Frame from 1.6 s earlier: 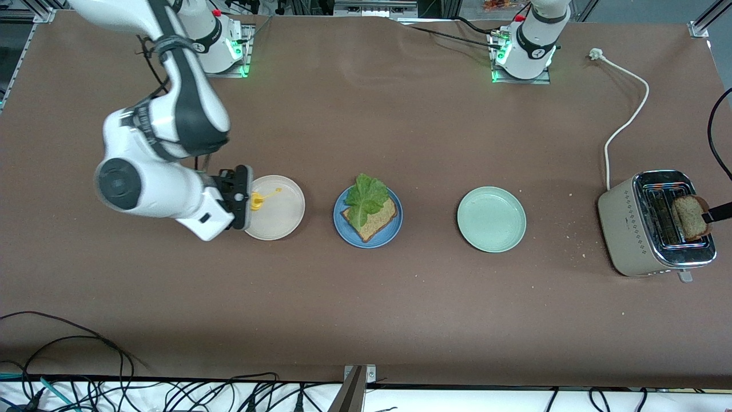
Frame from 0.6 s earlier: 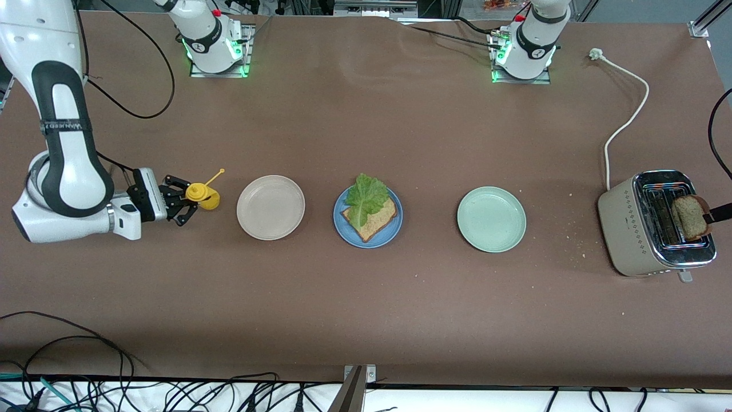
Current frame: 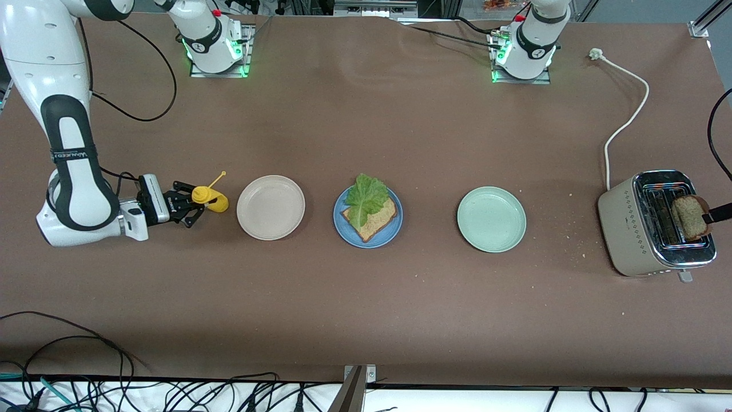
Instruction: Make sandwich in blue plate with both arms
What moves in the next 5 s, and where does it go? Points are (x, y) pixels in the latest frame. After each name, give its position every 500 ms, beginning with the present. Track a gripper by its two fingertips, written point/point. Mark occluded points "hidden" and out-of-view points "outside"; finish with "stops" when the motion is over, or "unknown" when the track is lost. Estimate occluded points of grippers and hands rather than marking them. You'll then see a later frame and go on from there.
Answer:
bread slice: (689, 219) (689, 219) (689, 219) (689, 218) (690, 217) (690, 217) (694, 213) (699, 208) (703, 204) (639, 209) (572, 214)
robot's left gripper: (705, 220)/outside (705, 220)/outside (704, 220)/outside (699, 227)/outside (691, 235)/(724, 226) (683, 233)/(714, 224) (686, 226)/(701, 221) (686, 222)/(691, 220) (712, 206)/(716, 205) (688, 197)/(692, 195) (619, 205)/(621, 203)
robot's right gripper: (215, 199)/(215, 196) (209, 208)/(204, 192) (178, 228)/(172, 197) (149, 225)/(149, 192) (125, 220)/(127, 189) (100, 205)/(115, 178) (83, 173)/(118, 165) (78, 139)/(119, 144) (63, 122)/(108, 126) (70, 129)/(114, 134) (72, 135)/(114, 140)

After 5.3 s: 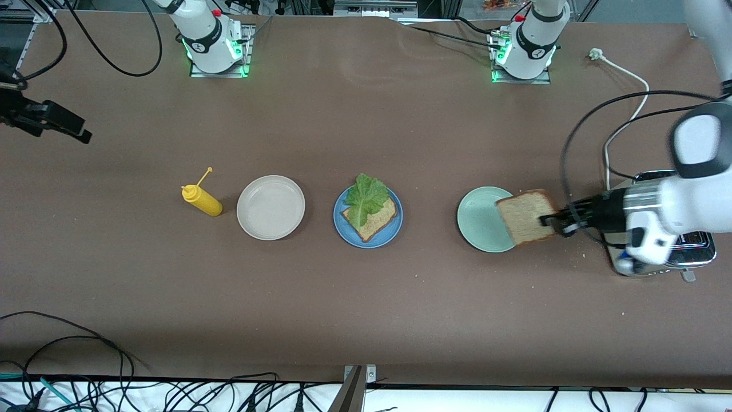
bread slice: (527, 217) (437, 230) (394, 232) (371, 230) (362, 226) (363, 223) (367, 223) (372, 224) stops
green lettuce leaf: (366, 199) (366, 199) (366, 199) (366, 199) (367, 198) (374, 200) (378, 201) stops
robot's left gripper: (537, 221)/(540, 219) (435, 235)/(437, 232) (394, 239)/(396, 236) (374, 232)/(376, 230) (366, 225)/(369, 223) (370, 220)/(372, 218) (379, 215)/(381, 213) (385, 225)/(397, 212) (396, 220)/(418, 200) (441, 236)/(465, 216) (520, 248)/(552, 235)

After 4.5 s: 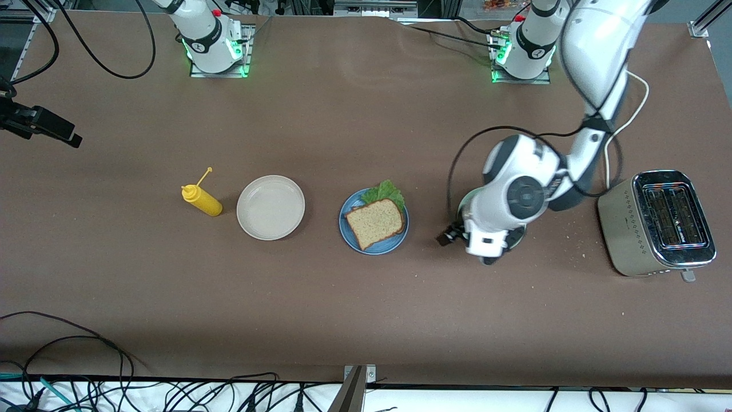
robot's left gripper: (439, 235)/(464, 215) (518, 248)/(550, 235) (562, 245)/(600, 240) (581, 243)/(622, 243) (590, 243)/(631, 244) (590, 243)/(631, 244) (591, 243)/(632, 244) (591, 239)/(632, 240) (586, 190)/(631, 191) (570, 165)/(609, 163) (576, 168)/(611, 164)
robot's right gripper: (33, 135)/(78, 143) (30, 131)/(75, 139) (34, 131)/(80, 139) (35, 131)/(80, 139) (36, 131)/(82, 139) (35, 131)/(81, 138) (27, 121)/(74, 128) (27, 110)/(74, 117) (25, 105)/(72, 112) stops

